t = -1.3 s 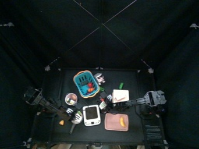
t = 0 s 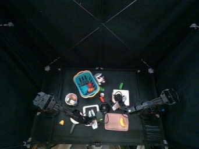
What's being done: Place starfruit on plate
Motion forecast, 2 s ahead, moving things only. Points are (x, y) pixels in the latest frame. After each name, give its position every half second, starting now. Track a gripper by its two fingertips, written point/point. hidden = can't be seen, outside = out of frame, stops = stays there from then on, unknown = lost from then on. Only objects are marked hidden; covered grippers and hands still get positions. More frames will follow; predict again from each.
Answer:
green starfruit: (100, 119) (108, 121) (109, 121) (110, 121) (111, 122)
left gripper: (101, 122)/(99, 116) (108, 124)/(108, 118) (109, 124)/(108, 119) (110, 125)/(109, 119) (111, 125)/(110, 119)

